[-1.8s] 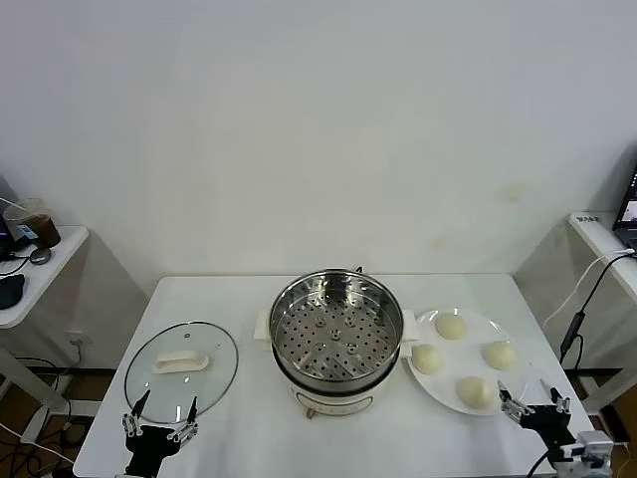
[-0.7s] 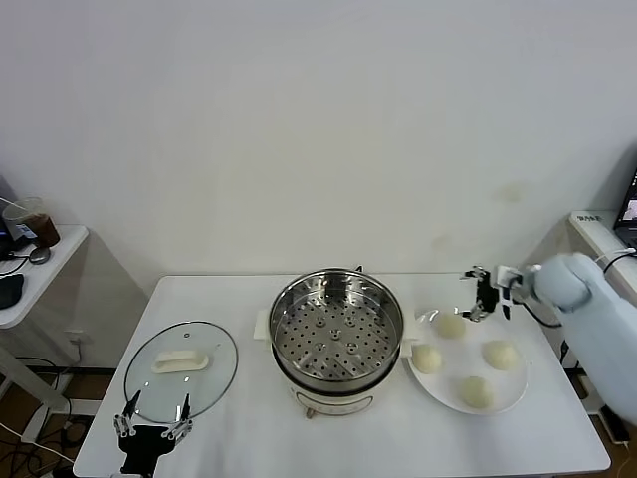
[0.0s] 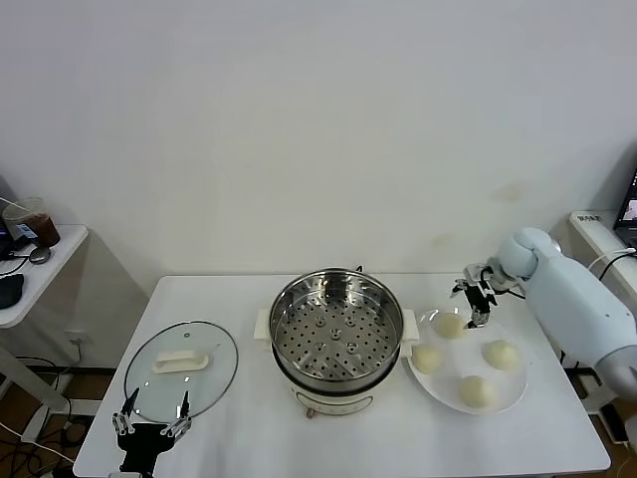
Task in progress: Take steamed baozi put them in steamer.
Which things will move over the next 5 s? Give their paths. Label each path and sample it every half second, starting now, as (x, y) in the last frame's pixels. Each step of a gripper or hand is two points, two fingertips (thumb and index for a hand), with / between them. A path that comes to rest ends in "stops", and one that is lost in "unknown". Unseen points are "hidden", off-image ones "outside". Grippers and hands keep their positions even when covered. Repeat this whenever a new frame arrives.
white baozi: (450, 326) (450, 326) (450, 325) (450, 324) (424, 287) (398, 250) (351, 247) (340, 279) (335, 298) (331, 300) (328, 299)
robot's left gripper: (138, 388)/(186, 391) (137, 389)/(185, 392) (139, 390)/(186, 393) (137, 389)/(185, 392) (139, 387)/(187, 389) (134, 384)/(183, 386) (131, 380)/(180, 381) stops
robot's right gripper: (452, 300)/(464, 330) (447, 308)/(460, 337) (445, 311)/(456, 339) (447, 316)/(455, 335) (448, 302)/(455, 318) (395, 240)/(403, 257) (332, 240)/(350, 253) (331, 284)/(352, 288) (324, 301)/(344, 303) (320, 298)/(345, 301) (313, 282)/(348, 291)

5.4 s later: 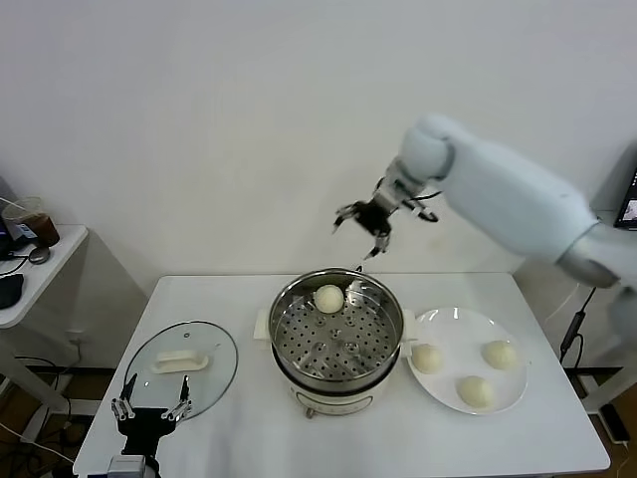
white baozi: (426, 358) (426, 358) (426, 358) (426, 358) (426, 358) (427, 356) (428, 353) (414, 345) (378, 329) (343, 312) (319, 312)
plastic cup of coffee: (33, 223) (33, 223) (29, 224) (12, 228) hidden hidden hidden hidden hidden hidden hidden
human hand: outside outside (2, 204)/(20, 193) (1, 211)/(10, 202) outside outside outside outside outside outside outside
robot's left gripper: (135, 374)/(184, 375) (138, 376)/(186, 378) (143, 383)/(190, 384) (141, 386)/(188, 387) (143, 384)/(190, 386) (143, 384)/(190, 386) (144, 383)/(191, 385) (152, 378)/(198, 381) (157, 376)/(203, 380) (153, 373)/(200, 376) (149, 371)/(196, 373)
robot's right gripper: (342, 229)/(370, 258) (432, 256)/(445, 290) (446, 317)/(457, 351) (431, 335)/(442, 367) (425, 341)/(436, 373) (422, 342)/(432, 374) (425, 350)/(431, 371) (439, 326)/(445, 345) (411, 280)/(418, 300) (349, 292)/(356, 313) (305, 313)/(311, 333)

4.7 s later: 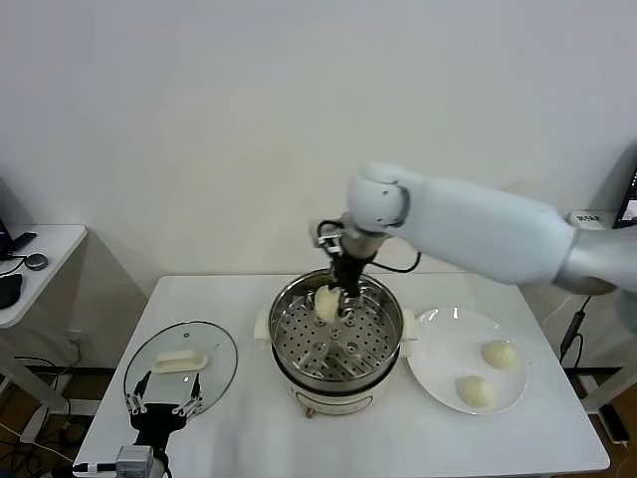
white baozi: (328, 306) (314, 317) (299, 328) (293, 333) stops
white baozi: (476, 392) (476, 392) (476, 392) (476, 392) (476, 392) (476, 392) (476, 392) (476, 392) (475, 391) (477, 377) (444, 303)
robot's left gripper: (151, 372)/(198, 374) (150, 372)/(197, 373) (150, 371)/(197, 373) (150, 369)/(197, 372) (150, 372)/(197, 375) (146, 379)/(193, 382) (146, 384)/(192, 387) (146, 385)/(192, 388) (146, 385)/(192, 388) (149, 385)/(194, 387) (147, 379)/(193, 381)
robot's right gripper: (328, 302)/(334, 323) (298, 318)/(303, 338) (294, 319)/(300, 345) (323, 295)/(333, 331) (430, 291)/(441, 330) (482, 335)/(496, 374) (481, 363)/(493, 400) (468, 370)/(478, 406) (468, 378)/(477, 406) (471, 370)/(477, 391) (438, 296)/(445, 317)

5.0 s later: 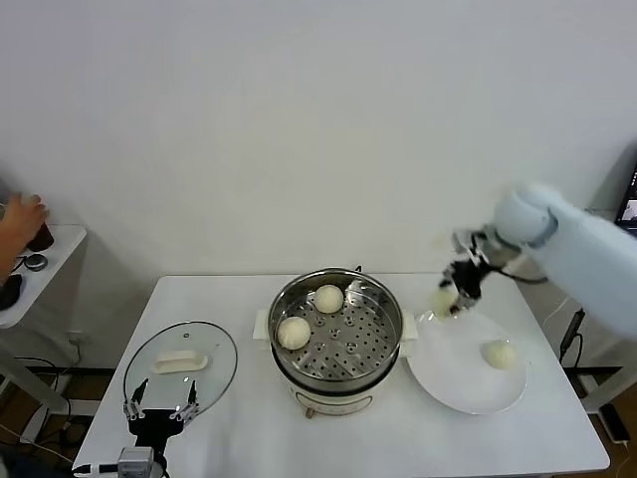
white baozi: (444, 303) (408, 318) (373, 333) (337, 348) (332, 354) (327, 360) stops
human hand: (4, 210)/(18, 193) (4, 246)/(21, 228) (5, 282)/(23, 264) (5, 318)/(26, 299) outside outside outside outside outside outside outside
robot's right gripper: (438, 296)/(445, 317) (355, 267)/(374, 286) (329, 323)/(354, 328) (325, 352)/(350, 350) (318, 364)/(343, 361) (307, 359)/(349, 359) (342, 285)/(378, 310) (446, 270)/(458, 306) (489, 311)/(500, 345) (498, 328)/(508, 361) (494, 335)/(504, 366)

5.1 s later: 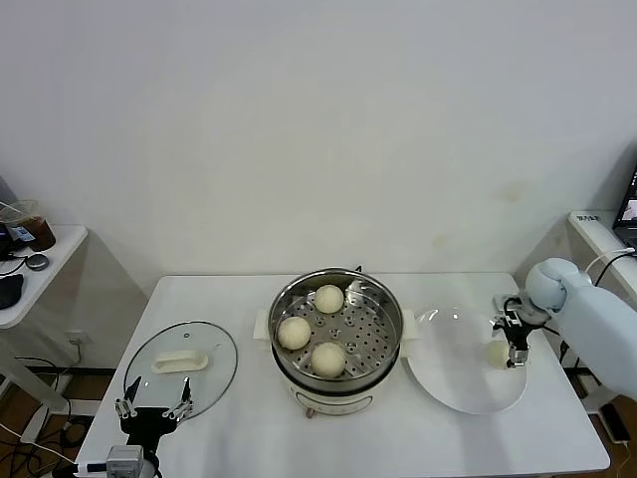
white baozi: (500, 355) (500, 354) (500, 341) (443, 287) (375, 286) (360, 305) (361, 318) stops
robot's left gripper: (139, 376)/(186, 378) (141, 378)/(188, 380) (144, 376)/(191, 378) (147, 370)/(193, 372) (146, 368)/(193, 370) (145, 368)/(192, 370) (147, 369)/(193, 370) (145, 370)/(192, 371) (139, 371)/(188, 371) (139, 367)/(187, 364) (118, 355)/(168, 358)
robot's right gripper: (493, 337)/(504, 368) (494, 342)/(503, 370) (499, 338)/(505, 358) (443, 279)/(449, 300) (367, 272)/(375, 295) (355, 298)/(362, 320) (357, 310)/(363, 332) (362, 299)/(369, 333) (368, 234)/(362, 272) (449, 184)/(415, 205) (523, 286)/(485, 282)

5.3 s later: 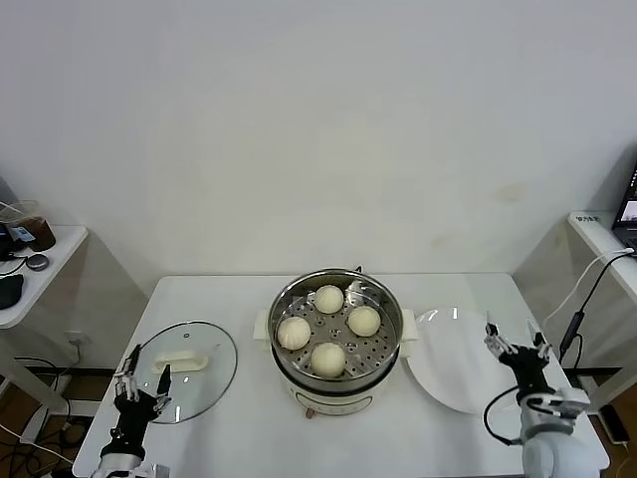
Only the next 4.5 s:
glass lid with white handle: (181, 371) (181, 371) (181, 371) (181, 371) (181, 371) (181, 371) (176, 371) (176, 367) (167, 350) (195, 331)
robot's left gripper: (132, 347)/(168, 364) (161, 355)/(170, 379) (157, 347)/(165, 370) (158, 340)/(165, 364) (162, 329)/(170, 353) (164, 324)/(172, 346) (165, 332)/(168, 342) (161, 335)/(163, 338) (145, 316)/(147, 319) (155, 296)/(158, 299)
robot's right gripper: (535, 319)/(496, 311) (540, 345)/(501, 334) (541, 354)/(502, 342) (536, 361)/(498, 348) (536, 368)/(498, 355) (535, 373)/(496, 359) (532, 372)/(494, 359) (527, 368)/(489, 355) stops

